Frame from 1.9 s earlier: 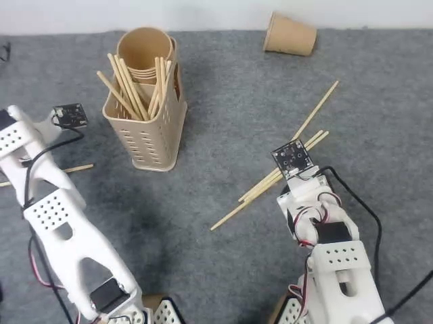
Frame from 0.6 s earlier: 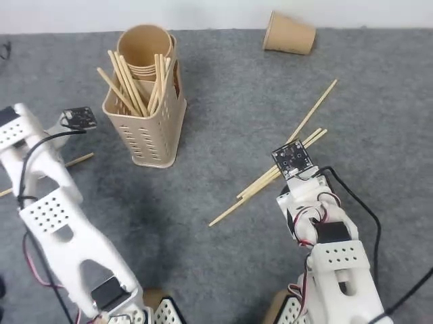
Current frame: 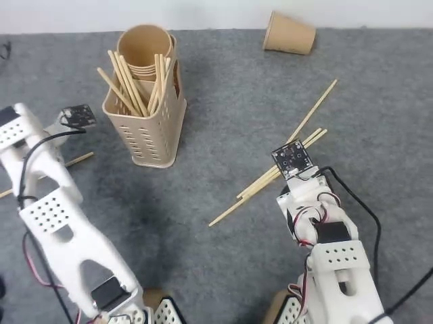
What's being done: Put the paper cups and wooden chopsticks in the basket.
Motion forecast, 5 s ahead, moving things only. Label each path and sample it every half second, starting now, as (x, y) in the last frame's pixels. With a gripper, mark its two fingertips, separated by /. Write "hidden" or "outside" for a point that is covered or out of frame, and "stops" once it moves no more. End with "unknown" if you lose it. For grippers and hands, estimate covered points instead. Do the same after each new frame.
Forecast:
wooden chopstick: (43, 176) (44, 172) (39, 134) (41, 75) (88, 48) (124, 92) (129, 104) stops
left gripper: (49, 169)/(53, 176) (48, 166)/(52, 171) (39, 129)/(44, 134) (34, 66)/(42, 68) (72, 18)/(84, 15) (111, 38)/(137, 36) (63, 44)/(105, 36) (62, 121)/(102, 132) (74, 200)/(108, 224) (70, 209)/(101, 203) (77, 203)/(99, 197)
right gripper: (287, 187)/(321, 174) (287, 187)/(321, 174) (286, 188)/(319, 175) (281, 192)/(314, 177) (281, 192)/(314, 177) (281, 192)/(314, 177) (281, 192)/(314, 177) (280, 191)/(311, 170) (277, 190)/(304, 162) (273, 187)/(282, 155) (279, 183)/(273, 155)

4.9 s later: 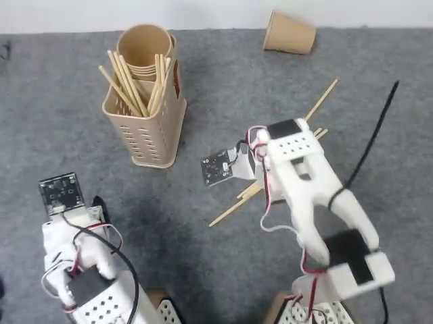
wooden chopstick: (279, 163) (279, 161) (279, 155) (286, 165) (290, 169) (291, 170) (293, 159) hidden (233, 108) (212, 61) (154, 39)
wooden chopstick: (254, 192) (254, 192) (254, 192) (248, 177) (245, 172) (245, 174) (246, 161) (227, 109) (230, 95) (216, 100) hidden
left gripper: (74, 204)/(97, 197) (87, 200)/(108, 196) stops
right gripper: (277, 185)/(272, 155) (286, 175)/(277, 152) (283, 173)/(278, 153) (282, 172)/(279, 162) (281, 172)/(279, 166) (281, 173)/(279, 168) (283, 162)/(282, 156) (268, 122)/(269, 115) (229, 96)/(234, 88) (205, 56)/(213, 49) (145, 36)/(153, 28)

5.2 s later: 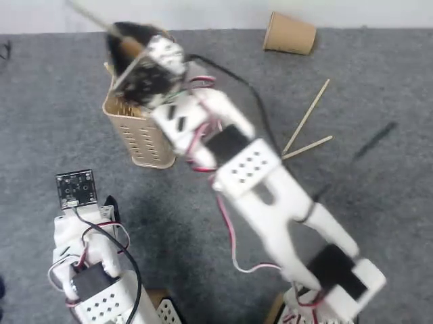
wooden chopstick: (304, 118) (304, 118) (304, 118) (304, 118) (304, 118) (304, 118) (304, 118) (304, 118) (306, 99) (309, 76) hidden
wooden chopstick: (122, 37) (101, 39) (117, 69) (133, 98) stops
wooden chopstick: (281, 159) (281, 159) (281, 159) (281, 159) (281, 159) (281, 159) (281, 159) (281, 159) (291, 170) (304, 184) (309, 190)
right gripper: (111, 32)/(119, 24) (90, 32)/(99, 24) (170, 20)/(190, 12) (250, 8)/(281, 0) (338, 44)/(371, 40) (318, 93)/(345, 96) (311, 102)/(334, 104) (303, 112)/(323, 113) (304, 96)/(318, 97) (306, 74)/(315, 74) (244, 43)/(252, 40)

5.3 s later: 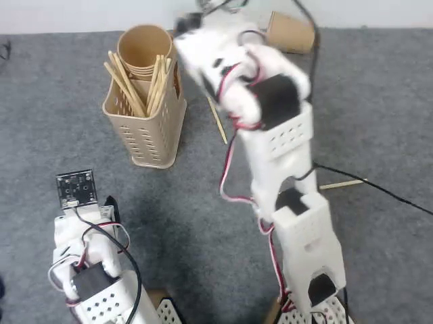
wooden chopstick: hidden (85, 46) (106, 69) (128, 91) (132, 96) stops
wooden chopstick: (210, 103) (210, 103) hidden hidden (210, 103) (210, 103) (214, 92) (219, 79) (205, 65) (179, 49) (153, 43)
right gripper: (181, 20)/(189, 16) (88, 55)/(96, 49) (121, 58)/(139, 47) (154, 61)/(182, 45) (216, 88)/(239, 76) (213, 109)/(228, 101) (217, 103)/(228, 98) (224, 92)/(231, 88) (206, 70)/(212, 67) (172, 42)/(180, 38) (146, 40)/(155, 35)

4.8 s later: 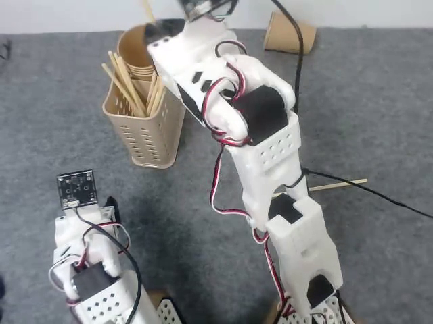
wooden chopstick: (164, 39) (136, 48) (115, 55) (122, 58) (128, 78) (125, 106) stops
right gripper: (152, 26)/(160, 21) (138, 61)/(146, 57) (129, 90)/(136, 87) (133, 91)/(143, 86) (132, 82)/(152, 71) (188, 44)/(224, 27) (288, 94)/(328, 84) (329, 156)/(364, 153) (314, 175)/(342, 170) (304, 188)/(330, 181) (294, 198)/(320, 186)

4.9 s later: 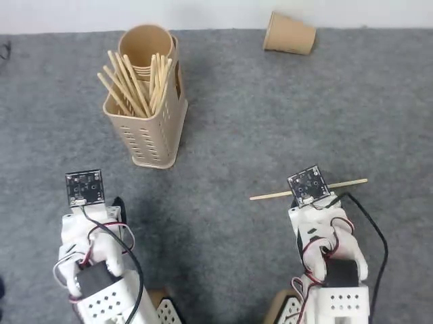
brown paper cup: (289, 33) (289, 33) (289, 33) (289, 33) (289, 33) (279, 46) (203, 140) (201, 248) (231, 295) stops
left gripper: (96, 200)/(118, 197) (99, 204)/(121, 202) (109, 221)/(129, 226) (110, 240)/(125, 250) (106, 243)/(122, 253) (104, 246)/(119, 255) (106, 244)/(121, 254) (106, 244)/(121, 254) (106, 244)/(122, 254) (106, 243)/(121, 253) (104, 239)/(120, 249)
right gripper: (296, 199)/(321, 189) (280, 195)/(304, 179) (250, 200)/(255, 190) (253, 219)/(258, 207) (261, 226)/(266, 215) (268, 233)/(273, 221) stops

